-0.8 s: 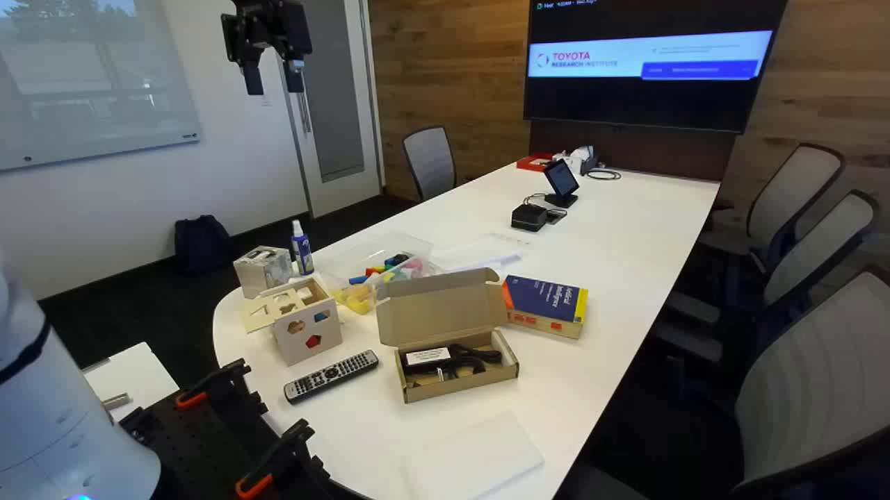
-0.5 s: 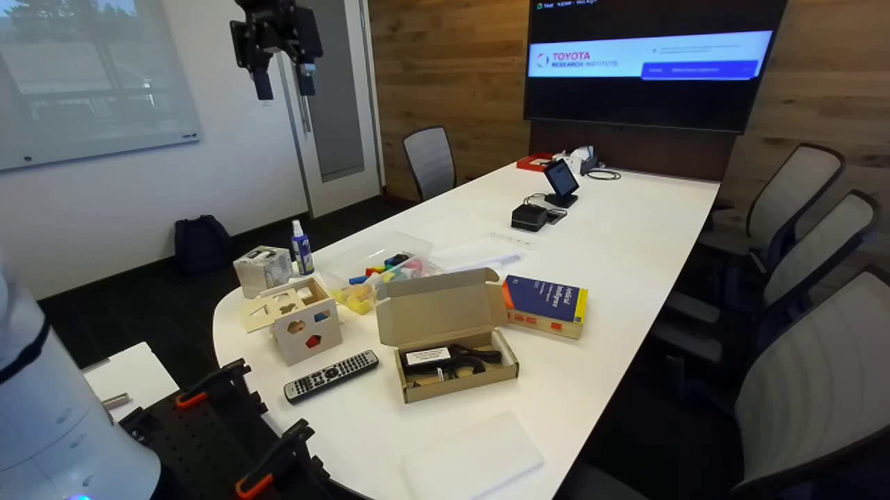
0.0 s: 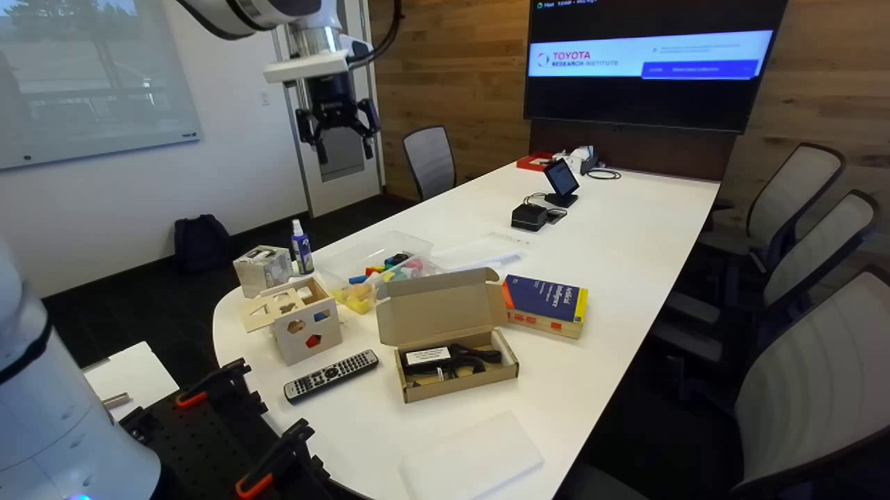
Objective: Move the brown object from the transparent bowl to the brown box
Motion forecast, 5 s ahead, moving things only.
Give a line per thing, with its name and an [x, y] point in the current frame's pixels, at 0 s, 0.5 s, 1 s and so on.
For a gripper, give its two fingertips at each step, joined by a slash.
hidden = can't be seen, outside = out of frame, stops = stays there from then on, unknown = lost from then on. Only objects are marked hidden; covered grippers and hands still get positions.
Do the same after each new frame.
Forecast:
thin brown stick: [370, 289] [370, 289] [370, 289] [370, 289] [370, 289] [370, 289] [370, 289] [371, 285] [378, 267] [389, 240] [398, 225]
gripper: [368, 158]/[327, 163] [373, 208]/[339, 215] [369, 246]/[337, 251] [374, 259]/[344, 263] [383, 273]/[353, 275] [383, 280]/[354, 281] [378, 290]/[358, 291] [370, 290]/[367, 290] [376, 273]/[373, 273] [391, 232]/[389, 232] [412, 243]/[410, 244]

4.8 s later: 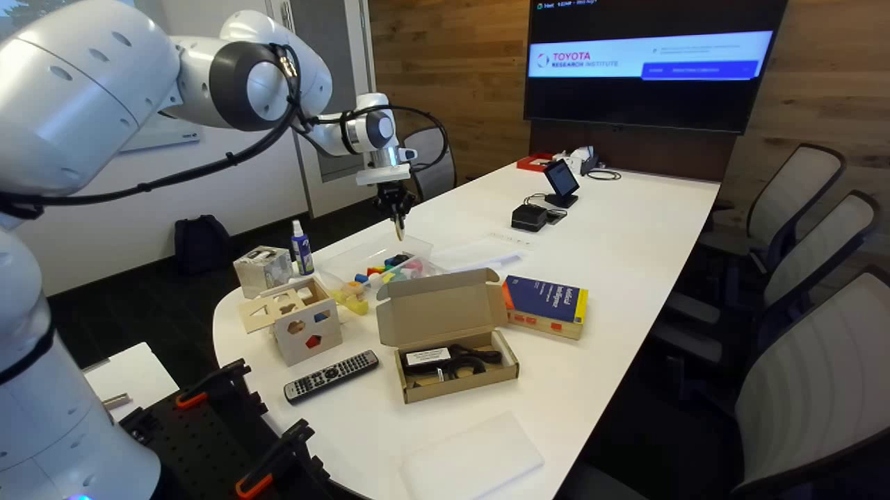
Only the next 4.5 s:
gripper: [402, 227]/[399, 228] [424, 274]/[421, 274] [411, 298]/[408, 298] [411, 295]/[409, 295] [417, 293]/[415, 294] [432, 295]/[424, 295] [441, 289]/[419, 288] [436, 280]/[411, 279] [418, 264]/[389, 262] [418, 243]/[384, 241]

